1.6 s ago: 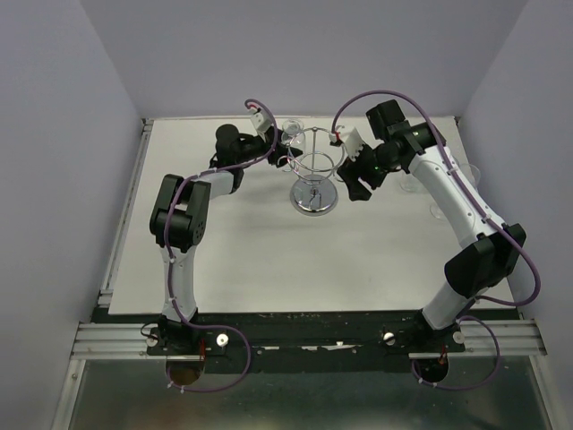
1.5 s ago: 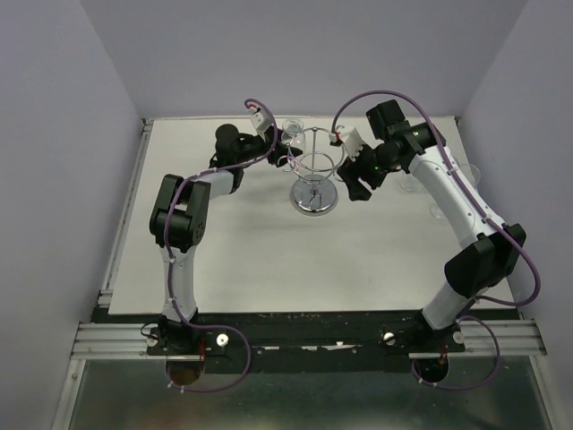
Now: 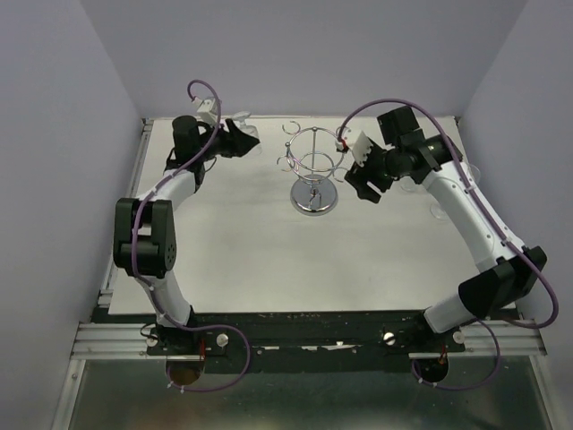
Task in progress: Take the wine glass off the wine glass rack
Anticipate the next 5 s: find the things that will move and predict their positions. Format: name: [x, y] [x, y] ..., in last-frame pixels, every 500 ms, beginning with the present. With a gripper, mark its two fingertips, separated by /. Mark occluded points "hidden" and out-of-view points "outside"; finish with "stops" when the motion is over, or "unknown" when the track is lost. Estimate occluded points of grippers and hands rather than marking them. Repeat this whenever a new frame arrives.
clear wine glass: [247, 133] [257, 186] [261, 217] [257, 220] [251, 224] [249, 226] [254, 228] [288, 238] [335, 253] [371, 251] [391, 223]
robot's left gripper: [246, 138]/[258, 140] [258, 193]/[266, 185] [263, 225]/[267, 211] [260, 228]/[263, 212] [254, 229]/[255, 211] [253, 232]/[254, 212] [252, 239]/[252, 211] [235, 231]/[235, 204] [216, 215]/[227, 195] [206, 209]/[221, 191] [206, 214]/[222, 196]
robot's right gripper: [358, 196]/[369, 174] [362, 231]/[371, 210] [315, 245]/[318, 227] [275, 240]/[279, 223] [261, 222]/[268, 209] [255, 224]/[258, 217] [259, 219]/[259, 219] [295, 233]/[295, 233] [348, 244]/[348, 244] [382, 242]/[382, 242] [404, 216]/[404, 216]

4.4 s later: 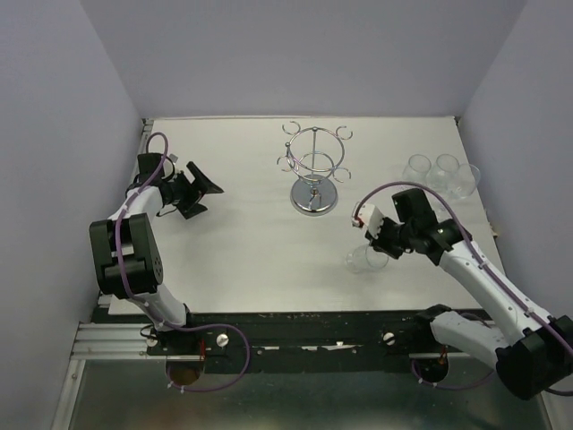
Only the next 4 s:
clear wine glass: [366, 258] [389, 224] [400, 217] [411, 207] [417, 200] stops
robot's left gripper: [206, 208]/[221, 190] [206, 212]/[222, 194] [206, 215]/[222, 197] [205, 214]/[221, 196] [205, 214]/[220, 196] [205, 214]/[220, 197] [205, 214]/[220, 197] [204, 213]/[220, 195] [177, 146]/[199, 136]
robot's right gripper: [376, 246]/[376, 246] [400, 218]/[400, 218] [414, 212]/[414, 212] [425, 203]/[425, 203] [431, 193]/[431, 193] [430, 194]/[432, 194] [428, 195]/[435, 192] [420, 159]/[439, 154] [420, 113]/[450, 112]

